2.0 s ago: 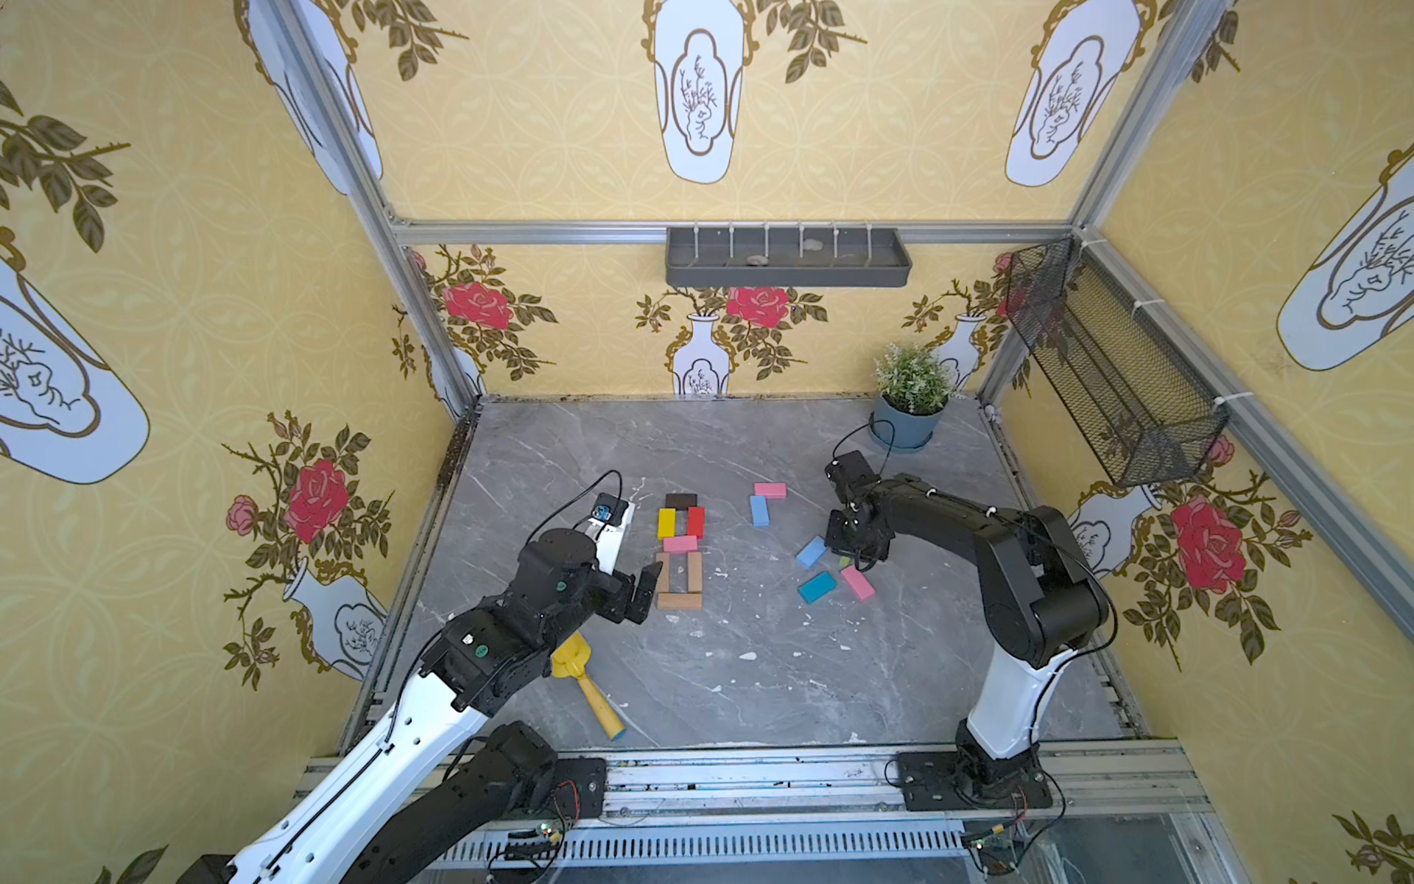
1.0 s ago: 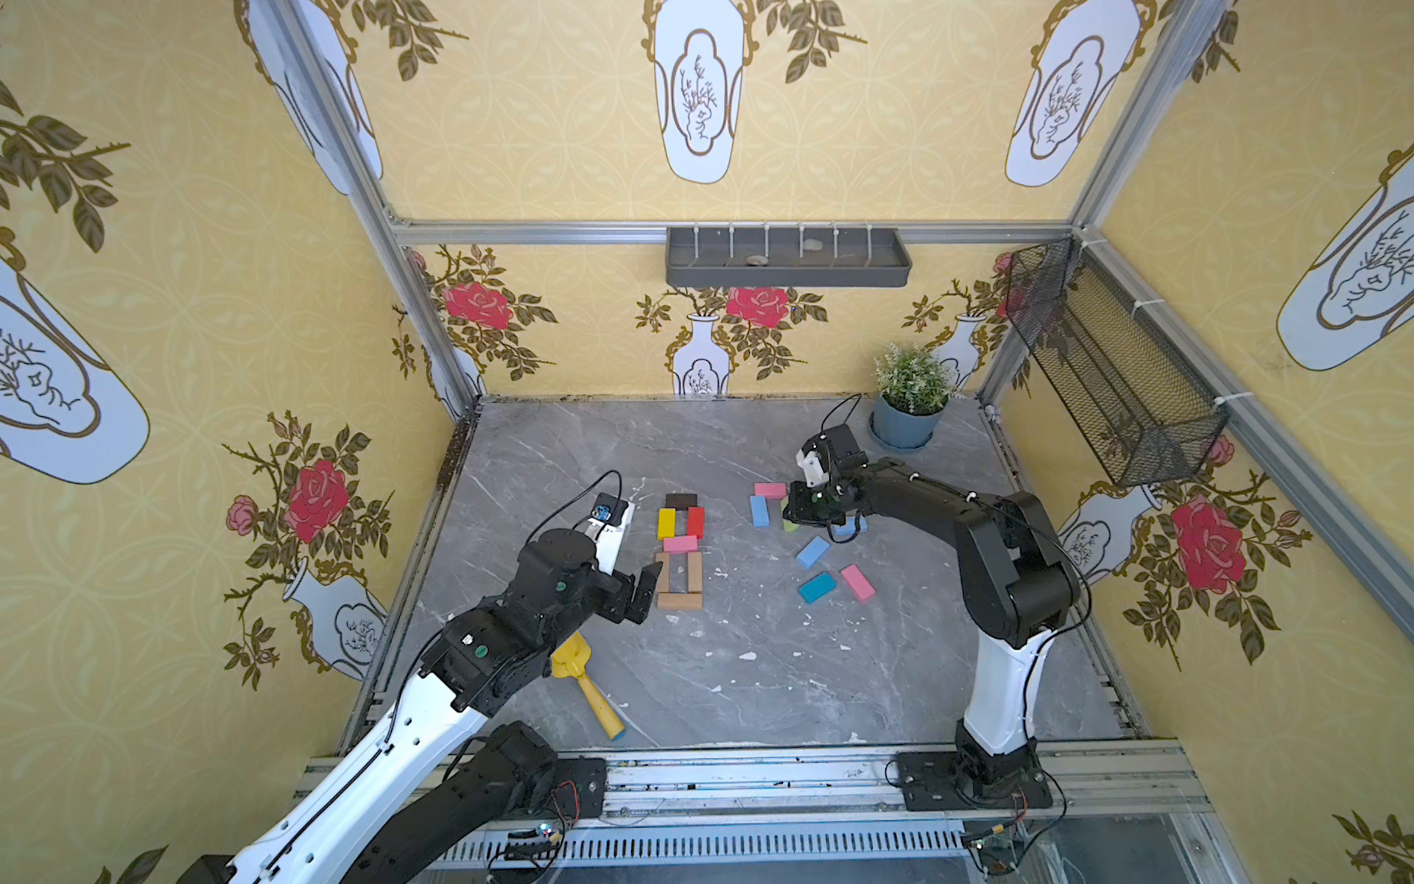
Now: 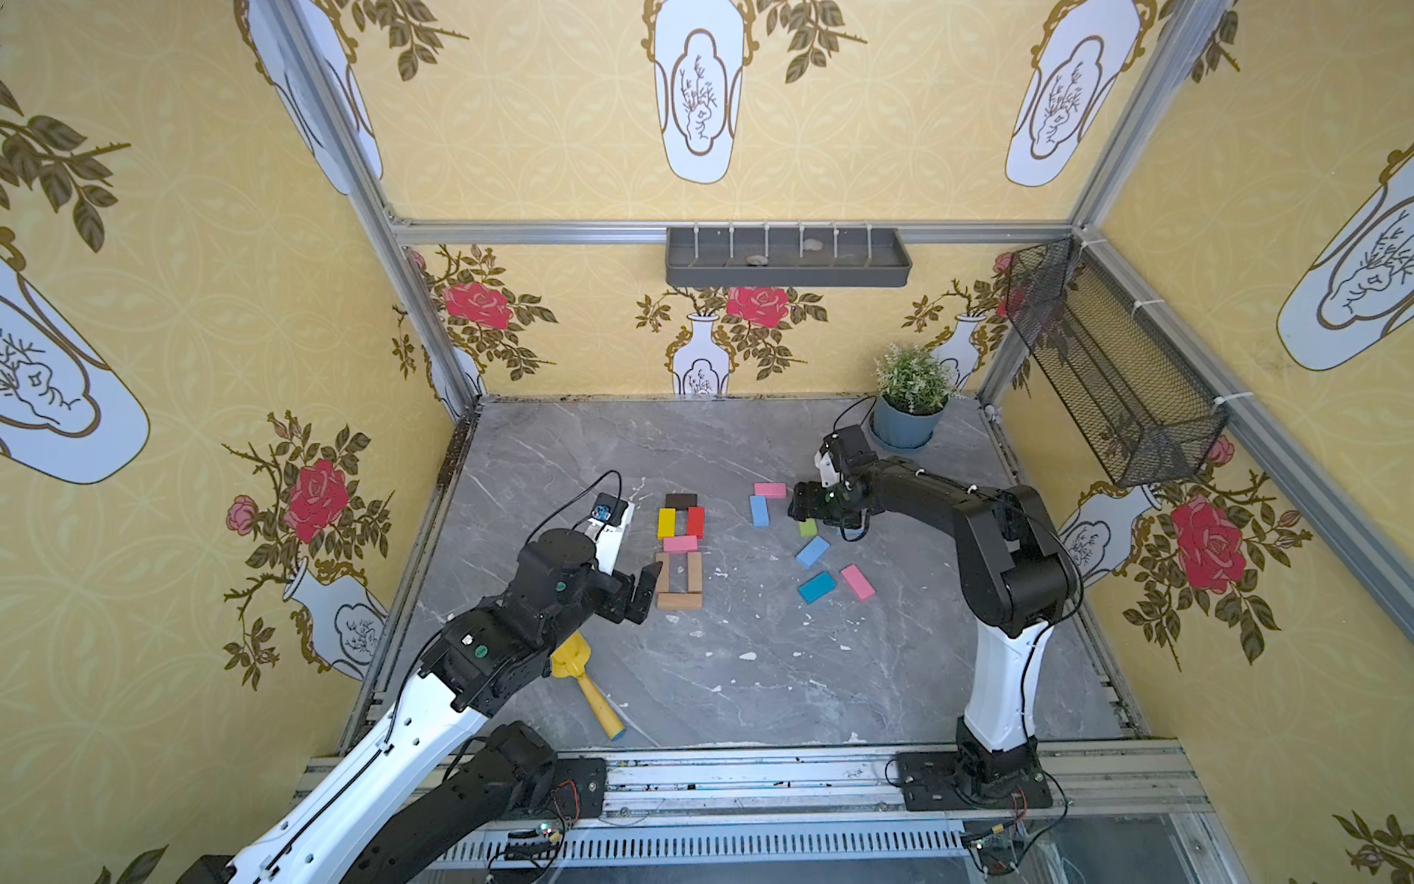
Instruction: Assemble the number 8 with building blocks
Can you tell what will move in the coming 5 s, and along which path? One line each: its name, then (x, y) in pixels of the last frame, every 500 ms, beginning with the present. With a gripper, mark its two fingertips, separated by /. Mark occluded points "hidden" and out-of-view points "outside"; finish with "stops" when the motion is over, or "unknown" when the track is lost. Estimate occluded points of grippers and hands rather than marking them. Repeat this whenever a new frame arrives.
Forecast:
robot's right gripper: (789, 508)/(825, 513) (795, 519)/(827, 519) (795, 516)/(808, 515) (788, 510)/(801, 509) (784, 508)/(797, 508) (784, 508)/(796, 507) (783, 507)/(795, 507) (777, 495)/(824, 492) (786, 540)/(833, 527) (787, 564)/(829, 542) (793, 559)/(832, 535)

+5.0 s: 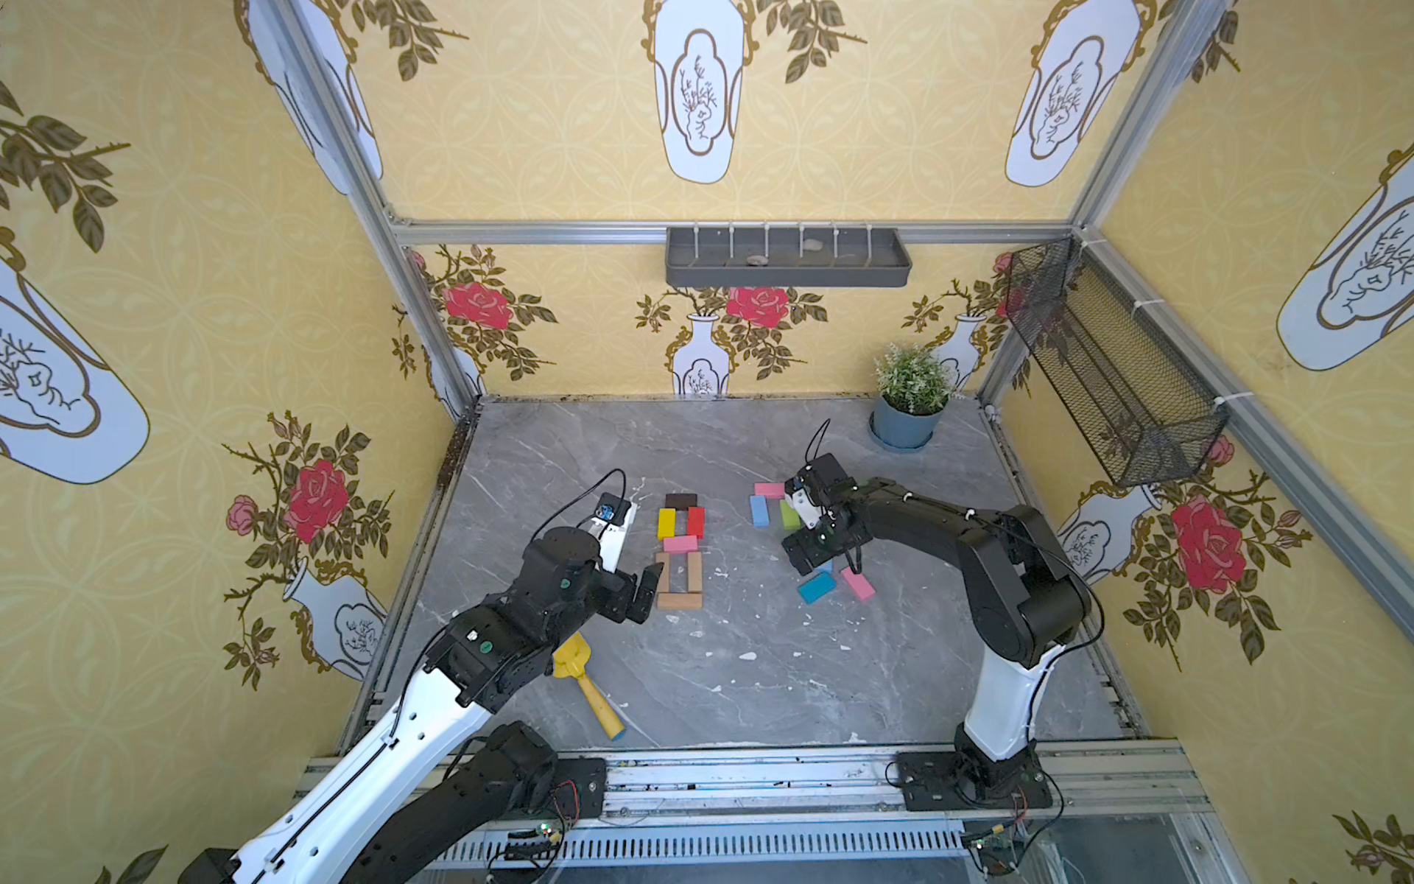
light blue block: (817, 559) (822, 561) (815, 566) (804, 575) (804, 575) (804, 575) (800, 568) (794, 560) (789, 552) (785, 545) (781, 538)
robot's right gripper: (793, 559)/(832, 535) (799, 553)/(831, 534) (784, 558)/(812, 543) (756, 571)/(783, 554) (777, 559)/(827, 554) (778, 569)/(824, 565) (779, 574)/(819, 571) (778, 568)/(808, 566) (769, 545)/(798, 543) (764, 537)/(793, 534) (763, 534)/(792, 532)

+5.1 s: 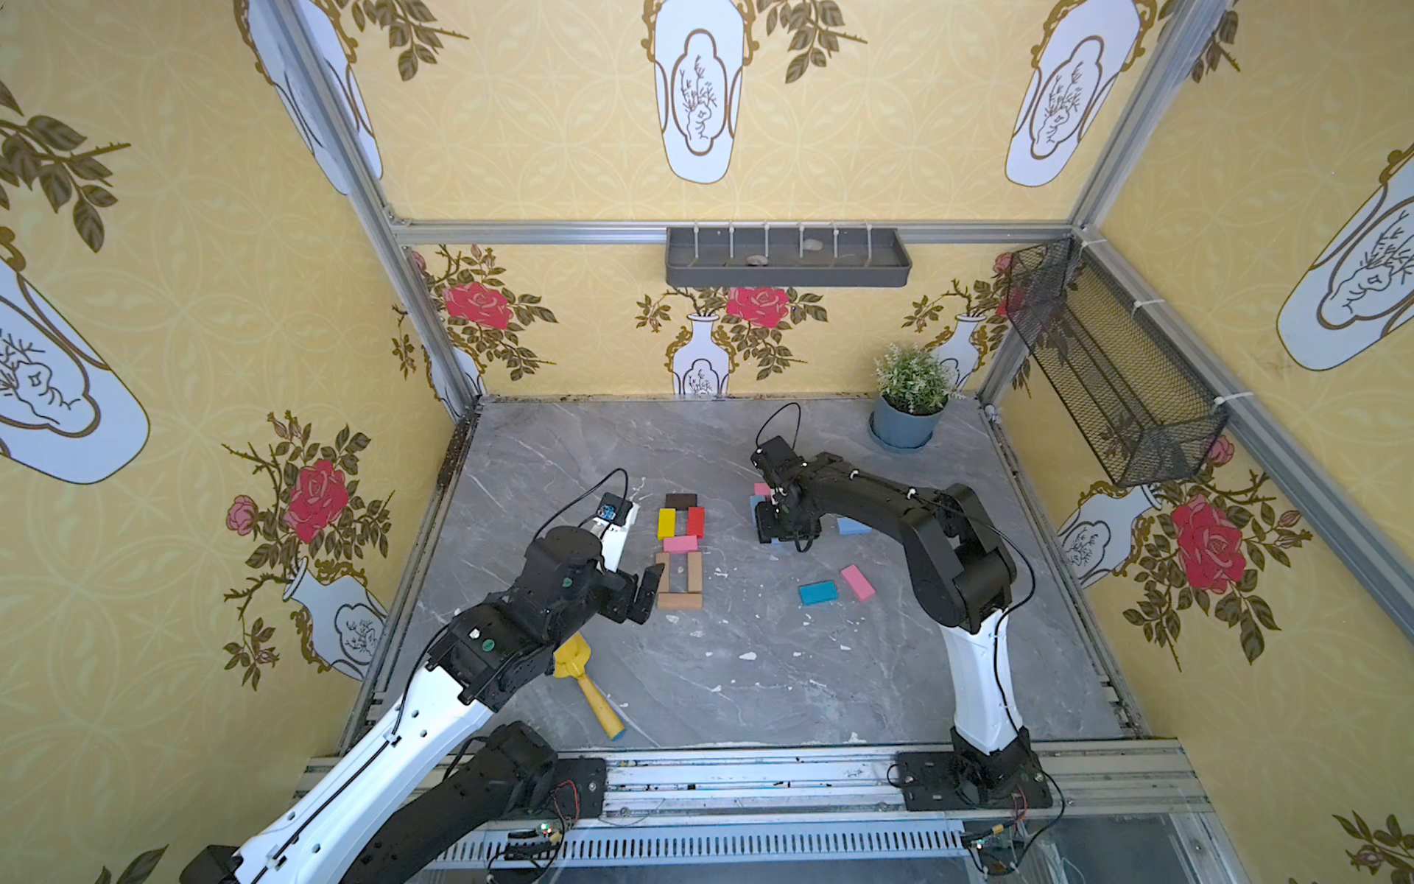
robot's right gripper: (763, 534)/(792, 531) (762, 531)/(791, 529) (761, 528)/(790, 525) (753, 530)/(795, 527) (801, 510)/(851, 513) (837, 522)/(885, 527) (832, 520)/(880, 522) (834, 524)/(870, 521) (828, 525)/(854, 521) (758, 567)/(782, 552) (748, 586)/(772, 569)

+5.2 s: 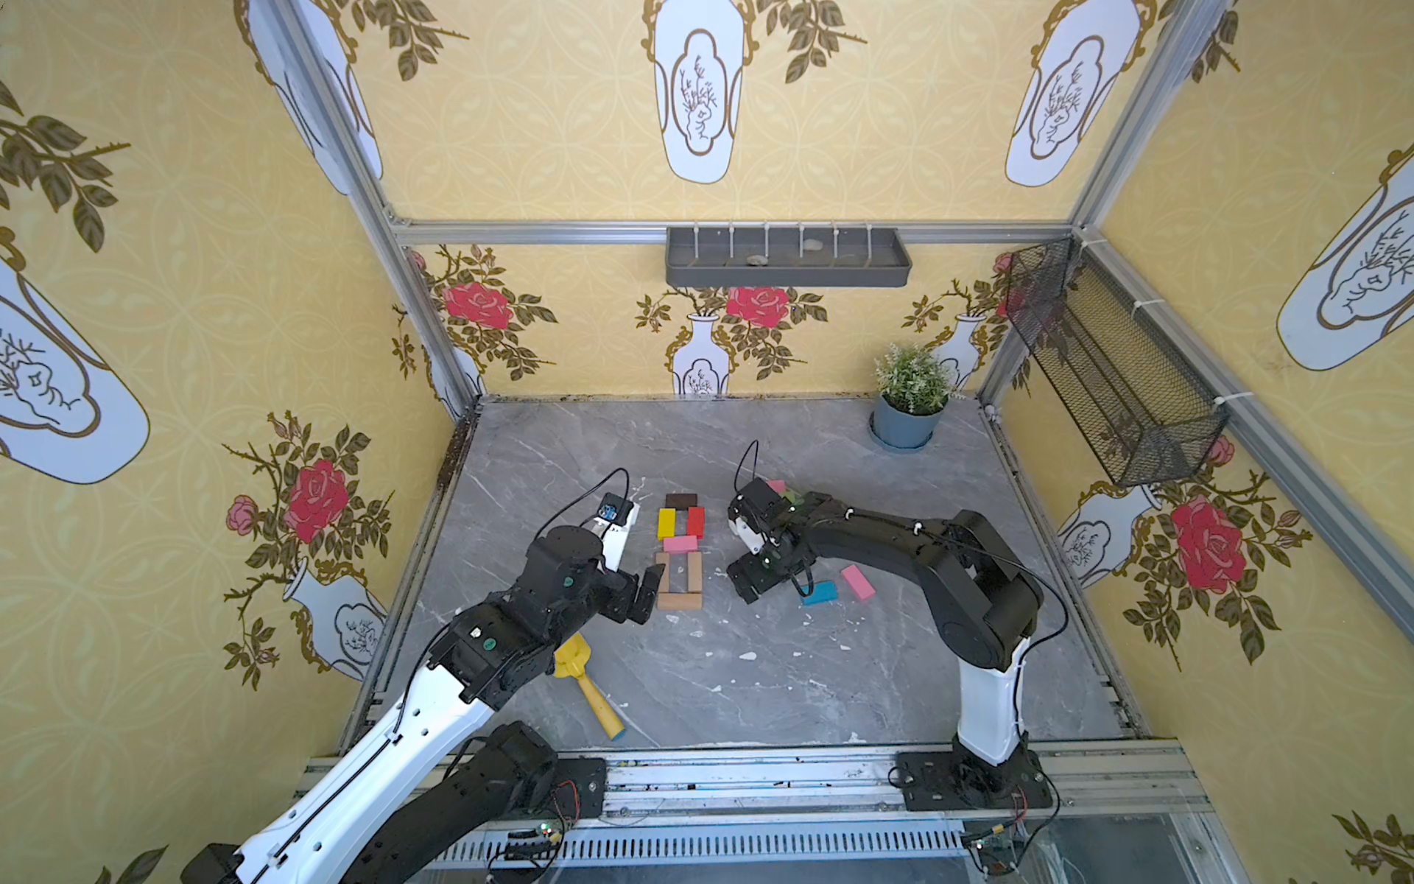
robot's right gripper: (739, 590)/(779, 563) (739, 558)/(790, 559) (736, 573)/(780, 583) (740, 567)/(776, 578) (747, 573)/(769, 579) (762, 571)/(774, 571) (761, 568)/(773, 568) (758, 560)/(771, 559) stops

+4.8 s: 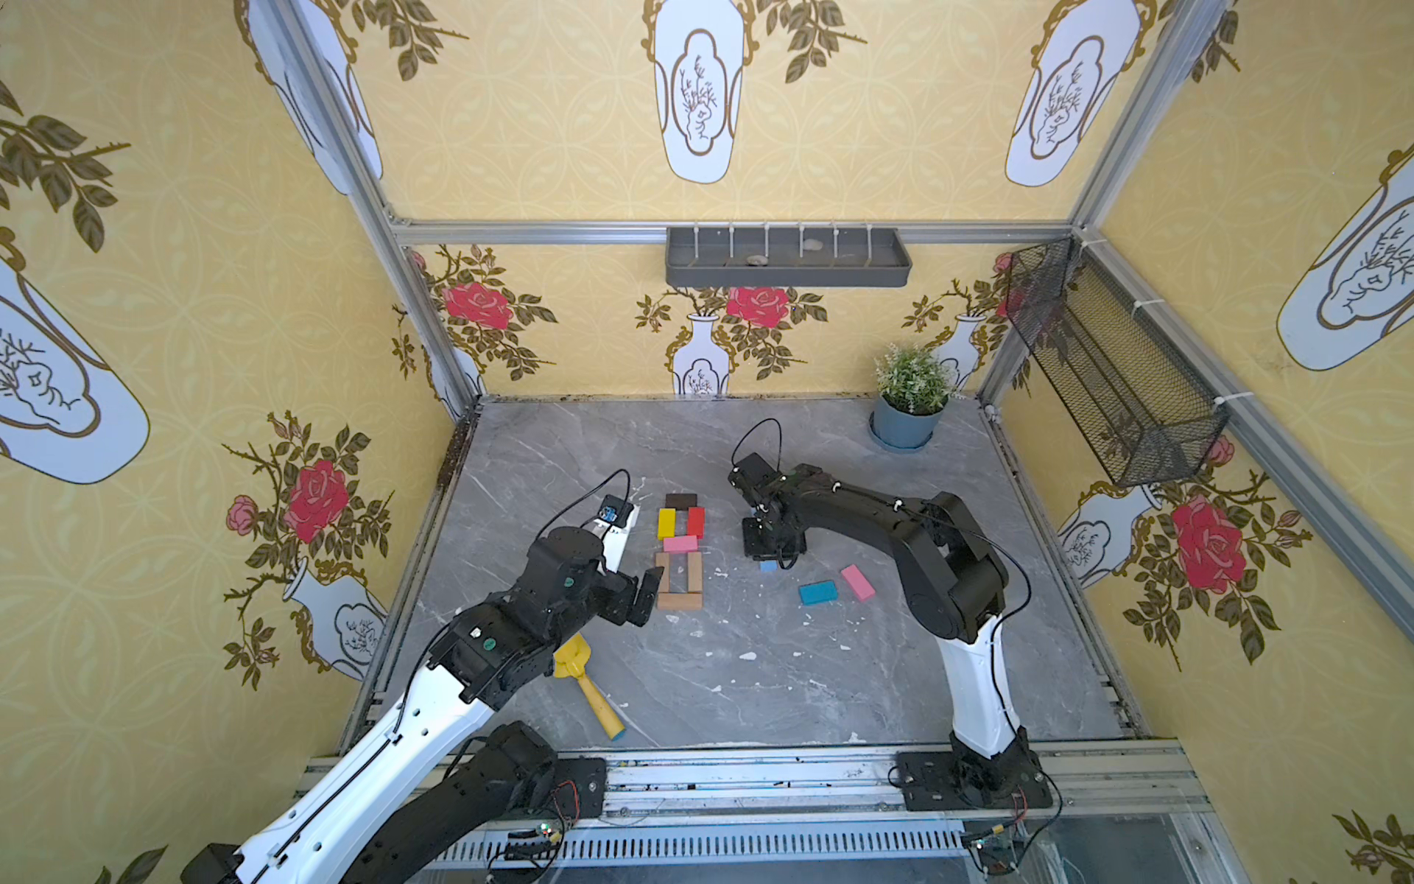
pink block: (857, 583) (857, 583) (857, 583) (857, 583) (857, 583) (857, 583) (857, 583) (858, 583) (860, 584) (855, 575) (833, 557)
robot's right gripper: (759, 552)/(772, 551) (759, 552)/(772, 552) (755, 552)/(774, 552) (743, 547)/(780, 548) (754, 519)/(806, 523) (835, 551)/(889, 564) (840, 568)/(892, 581) (842, 576)/(885, 586) (849, 579)/(874, 585) (852, 575)/(866, 578) (823, 547)/(836, 548)

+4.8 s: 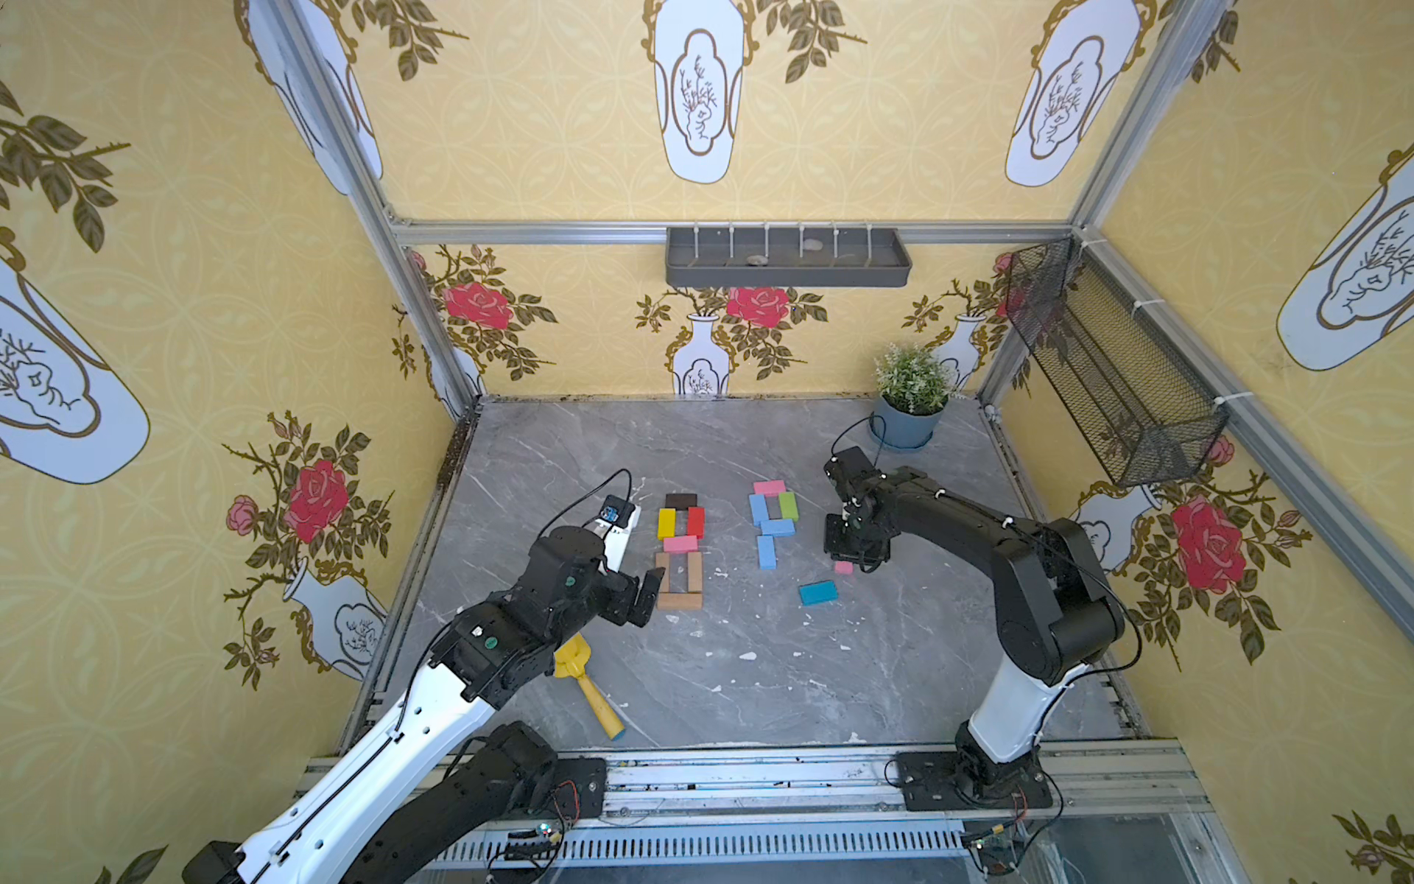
pink block: (844, 559) (815, 555) (806, 564) (804, 559) (803, 557) stops
robot's right gripper: (836, 554)/(849, 556) (807, 551)/(820, 550) (798, 557)/(810, 556) (795, 554)/(807, 553) (795, 553)/(807, 552) (794, 553)/(808, 552) (788, 552)/(810, 550) (784, 543)/(818, 542) (796, 546)/(838, 549) (796, 558)/(827, 562) (792, 560)/(818, 564)

